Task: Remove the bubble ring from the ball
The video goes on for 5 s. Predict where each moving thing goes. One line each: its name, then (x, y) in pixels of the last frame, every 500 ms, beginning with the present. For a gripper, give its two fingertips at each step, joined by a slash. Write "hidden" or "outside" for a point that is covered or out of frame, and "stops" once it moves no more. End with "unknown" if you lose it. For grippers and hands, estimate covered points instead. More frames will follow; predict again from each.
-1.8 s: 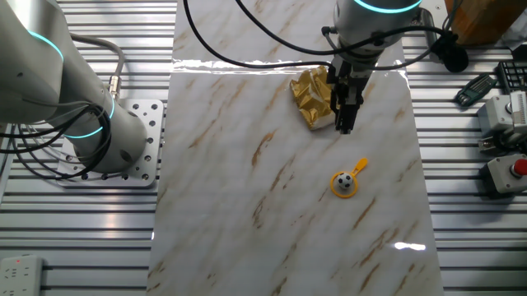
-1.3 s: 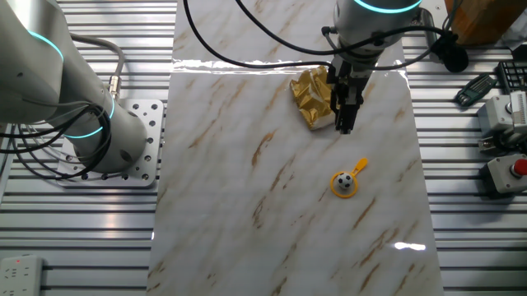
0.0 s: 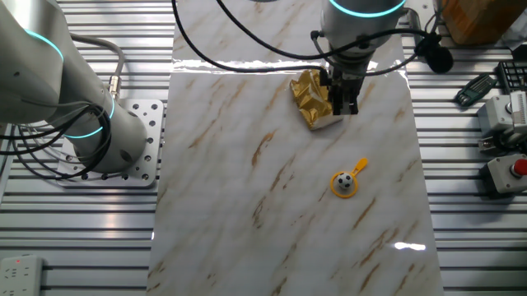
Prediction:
gripper: (337, 104)/(337, 113) (338, 108)/(338, 108) (337, 108)/(337, 108) (338, 108)/(338, 108) (385, 112)/(385, 112) (398, 131)/(398, 131) (387, 147)/(387, 147) (369, 149)/(369, 149) (363, 152)/(363, 152) (362, 157)/(362, 157) (363, 157)/(363, 157)

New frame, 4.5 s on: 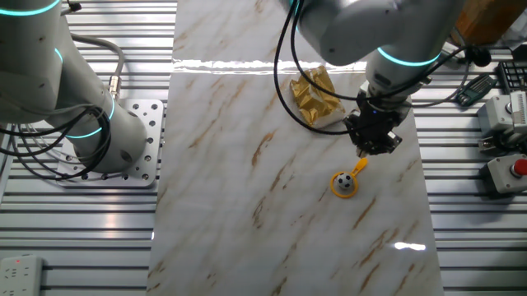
gripper: (362, 156)/(362, 156) (363, 157)/(363, 157) (364, 158)/(364, 158) (365, 161)/(365, 161) (367, 162)/(367, 162) (366, 162)/(366, 162) (365, 163)/(365, 163) (365, 163)/(365, 163) (364, 162)/(366, 164) (358, 159)/(371, 168) (357, 159)/(371, 168)

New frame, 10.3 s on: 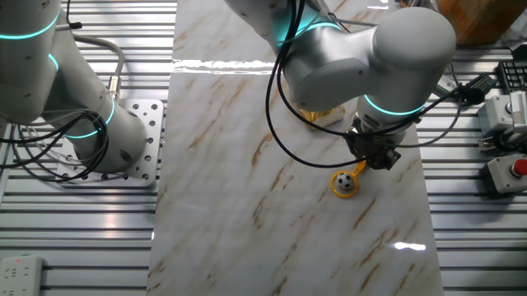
orange bubble ring with handle: (350, 178) (350, 177) (351, 177) (351, 176) (351, 175) (352, 174) (352, 173) (353, 170) (350, 157) (348, 146) (345, 140)
gripper: (362, 163)/(367, 166) (363, 162)/(367, 165) (363, 161)/(368, 165) (363, 161)/(368, 164) (364, 160)/(368, 163) (364, 159)/(368, 163) (364, 158)/(369, 161) (367, 152)/(372, 155) (367, 141)/(371, 145) (367, 134)/(369, 139) (364, 136)/(366, 141)

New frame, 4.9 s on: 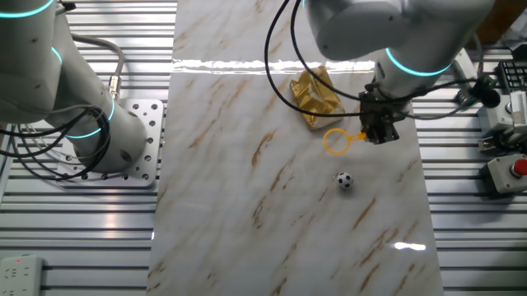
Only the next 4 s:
gripper: (366, 134)/(368, 139) (365, 136)/(367, 141) (364, 136)/(366, 141) (364, 136)/(366, 142) (361, 128)/(370, 149) (361, 127)/(370, 149) (362, 119)/(371, 141) stops

